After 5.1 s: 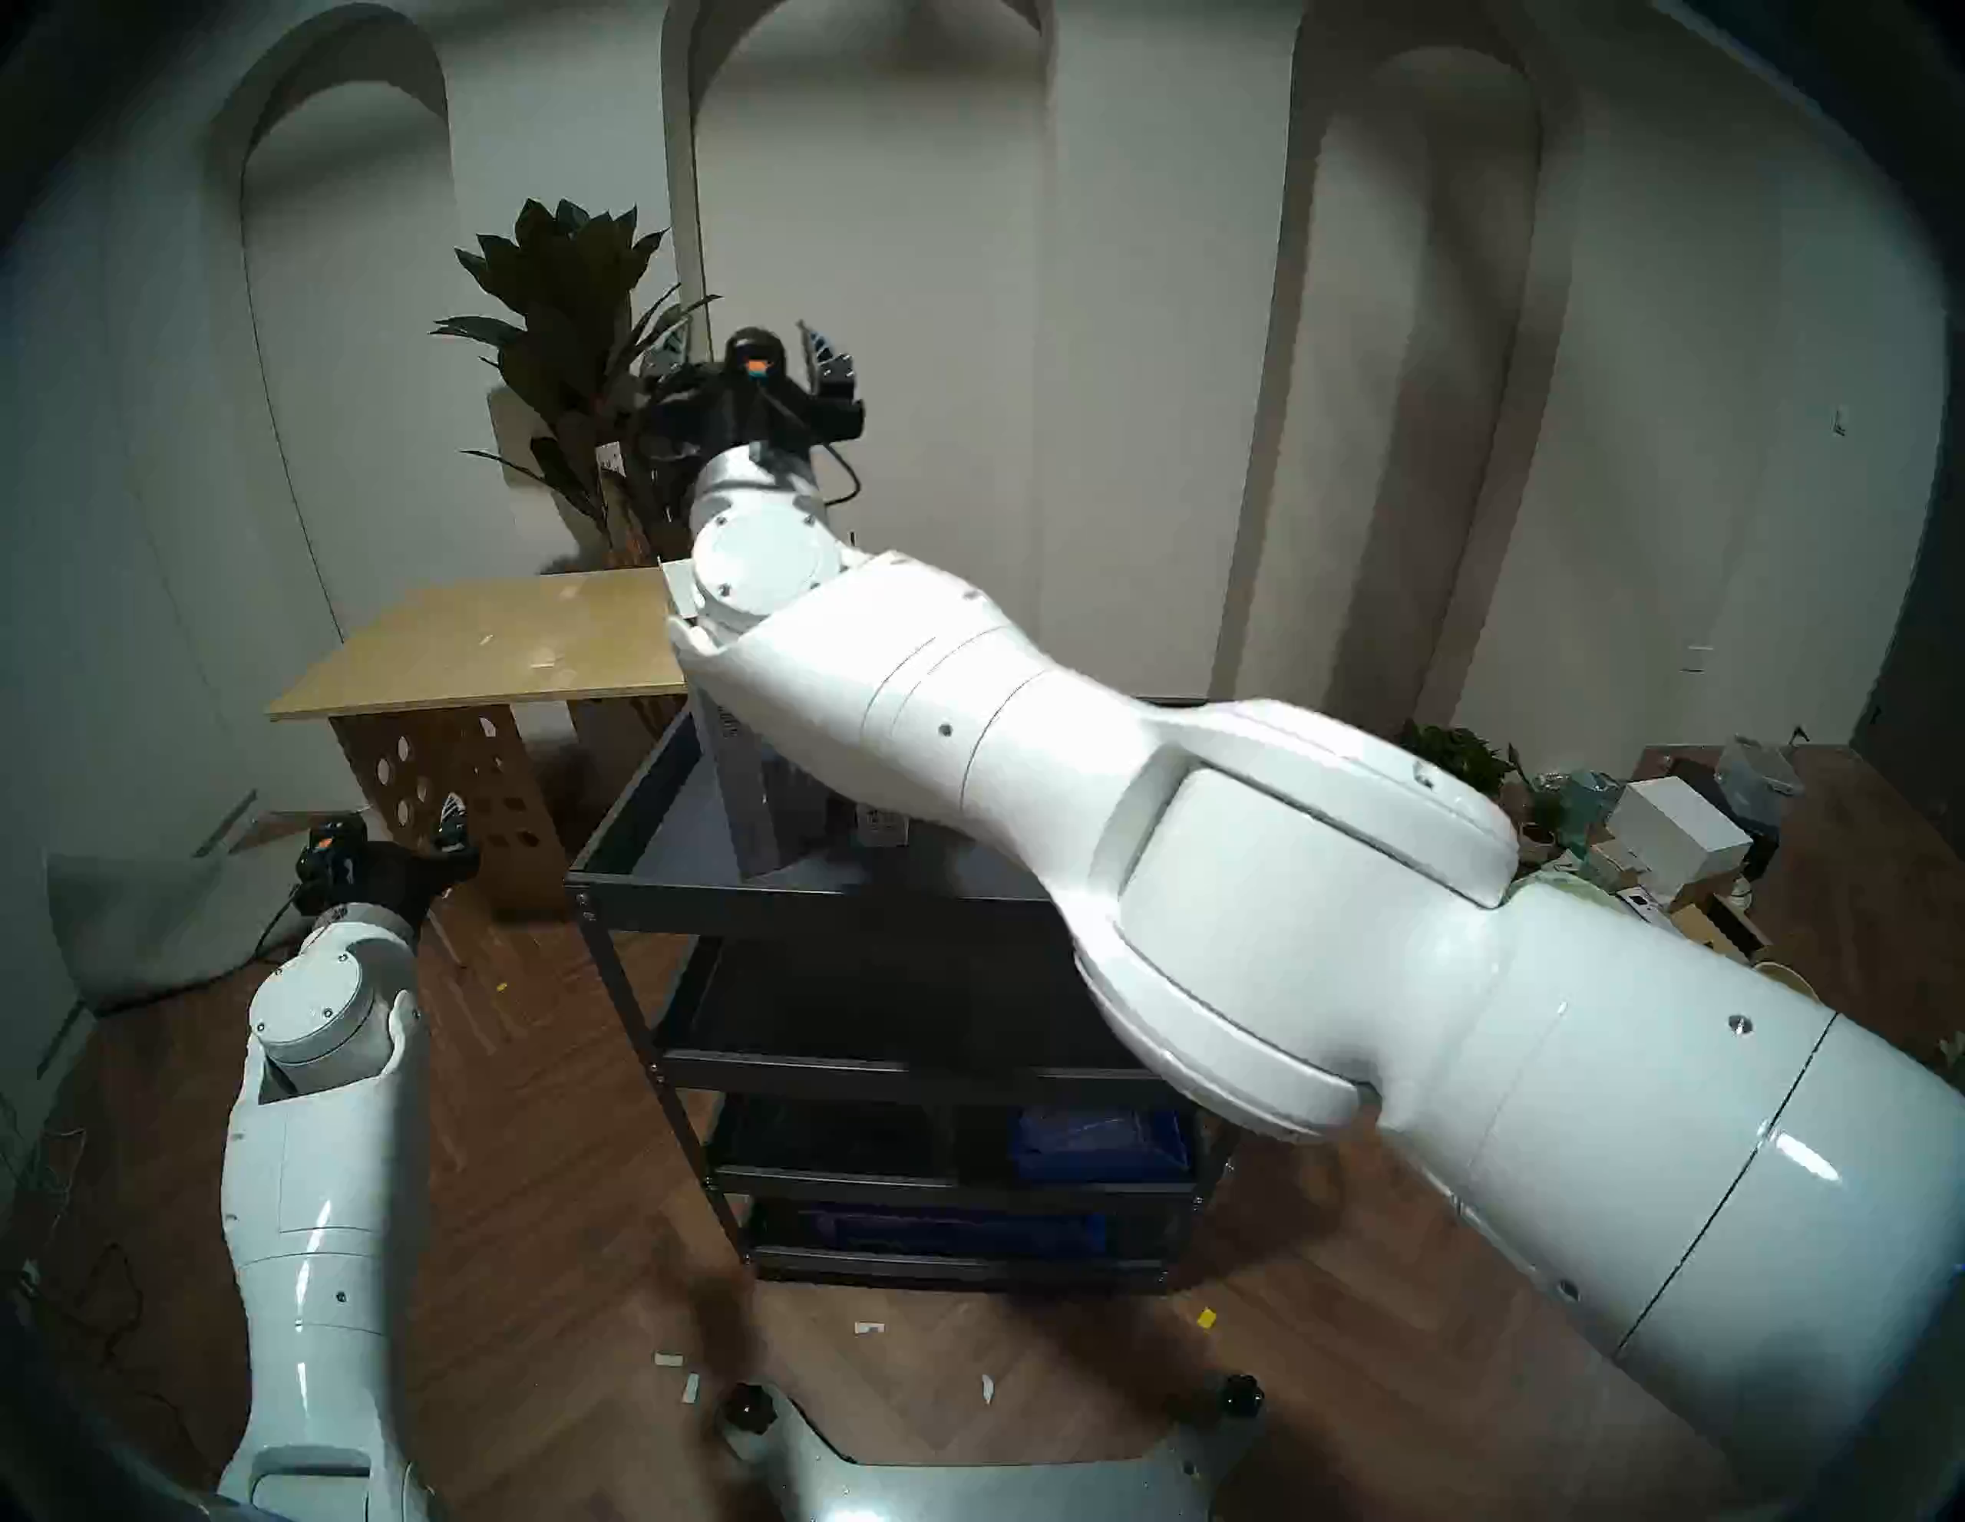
robot's left gripper: (345, 822)/(435, 802) (406, 717)/(502, 703) (436, 671)/(540, 656) (521, 664)/(632, 648) (612, 653)/(729, 634) (687, 699)/(796, 686) (688, 701)/(791, 689) (675, 688)/(773, 678) (656, 683)/(748, 674) (676, 666)/(716, 662) (660, 647)/(692, 642)
robot's right gripper: (778, 326)/(669, 319) (1110, 329)/(1018, 307) (1306, 437)/(1223, 421) (1350, 474)/(1267, 463) (1366, 522)/(1285, 512) (1370, 537)/(1289, 527) (1371, 536)/(1290, 527) (1366, 536)/(1284, 527) (1361, 540)/(1279, 530) (1349, 538)/(1267, 530) (1336, 542)/(1253, 534)

